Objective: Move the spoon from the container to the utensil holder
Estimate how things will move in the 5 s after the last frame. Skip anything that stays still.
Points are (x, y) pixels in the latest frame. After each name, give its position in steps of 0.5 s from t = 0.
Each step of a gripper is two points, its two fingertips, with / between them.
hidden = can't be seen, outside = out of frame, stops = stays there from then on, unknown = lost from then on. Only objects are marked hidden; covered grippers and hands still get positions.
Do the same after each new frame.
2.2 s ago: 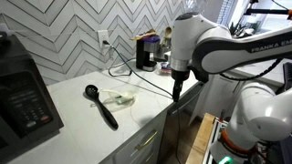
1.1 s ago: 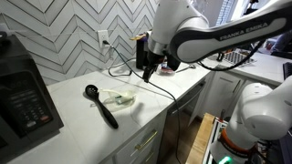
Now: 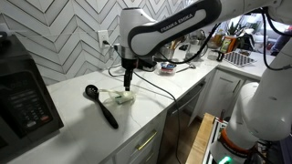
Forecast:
white plastic spoon: (120, 94) (120, 94) (120, 94) (120, 94) (119, 93) (118, 92) (117, 79) (136, 60) (157, 55) (169, 56) (191, 55)
gripper: (130, 80)/(128, 90) (127, 84)/(127, 92) (125, 88)/(126, 93) (122, 89)/(122, 94) (119, 91)/(118, 95) (116, 93)/(116, 95) (112, 80)/(111, 82) (132, 54)/(130, 56) (162, 57)/(161, 59) (167, 55)/(165, 58) (187, 55)/(187, 57)

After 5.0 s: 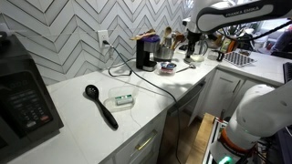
white plastic spoon: (191, 55) (206, 52) (203, 46) (199, 41) (193, 39) (188, 39) (182, 39) (177, 40) (172, 40) (170, 41) (167, 43)
gripper: (187, 55)/(187, 57) (201, 56)/(202, 58) (199, 48)/(200, 51) (195, 41)/(197, 43) (194, 38)/(196, 40) (192, 28)/(194, 29) (184, 28)/(187, 30) (179, 30)/(182, 30) (174, 33)/(177, 33) (172, 34)/(174, 34) (171, 33)/(175, 34)

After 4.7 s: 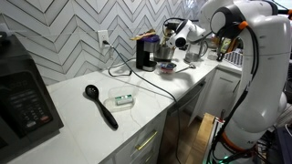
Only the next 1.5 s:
gripper: (172, 34)/(174, 34) (169, 32)/(176, 33) (172, 20)/(181, 24) unknown

